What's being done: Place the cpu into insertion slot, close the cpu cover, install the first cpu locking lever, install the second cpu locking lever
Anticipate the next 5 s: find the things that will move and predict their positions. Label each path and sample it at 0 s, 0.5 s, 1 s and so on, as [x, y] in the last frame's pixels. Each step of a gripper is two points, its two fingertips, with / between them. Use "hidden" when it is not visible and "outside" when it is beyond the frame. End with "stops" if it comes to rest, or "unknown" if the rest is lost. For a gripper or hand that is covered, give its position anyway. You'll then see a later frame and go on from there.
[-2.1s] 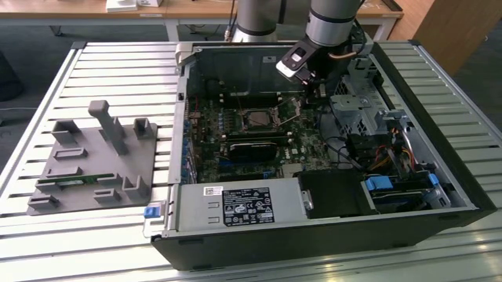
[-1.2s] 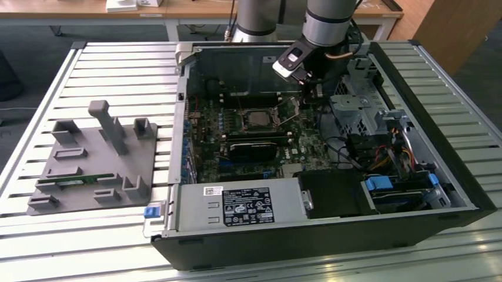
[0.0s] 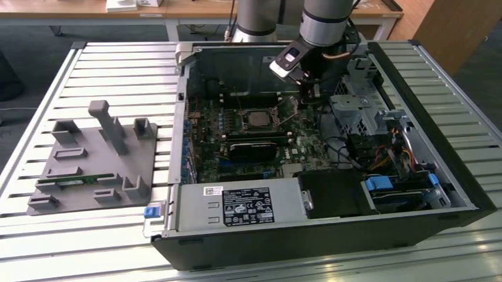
gripper: [301, 114]/[300, 114] [299, 114]/[299, 114] [299, 114]/[299, 114] [299, 114]/[299, 114] [298, 114]/[297, 114] [296, 114]/[296, 114] [295, 114]/[295, 114] [293, 114]/[293, 114] stops

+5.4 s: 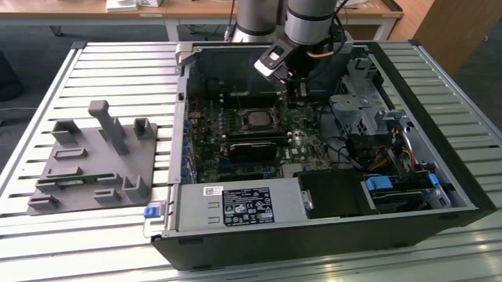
metal CPU socket cover: [279, 108] [279, 108] [278, 108] [278, 108] [277, 107] [277, 107] [276, 107] [275, 107] [275, 107] [269, 111] [264, 115]

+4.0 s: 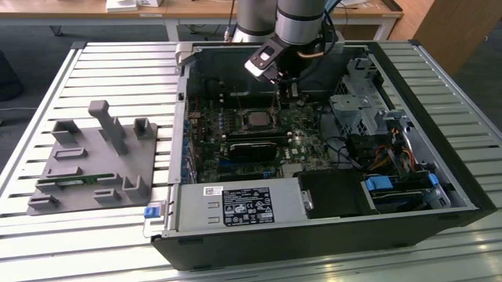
metal CPU socket cover: [275, 107] [269, 111] [264, 115] [259, 118] stops

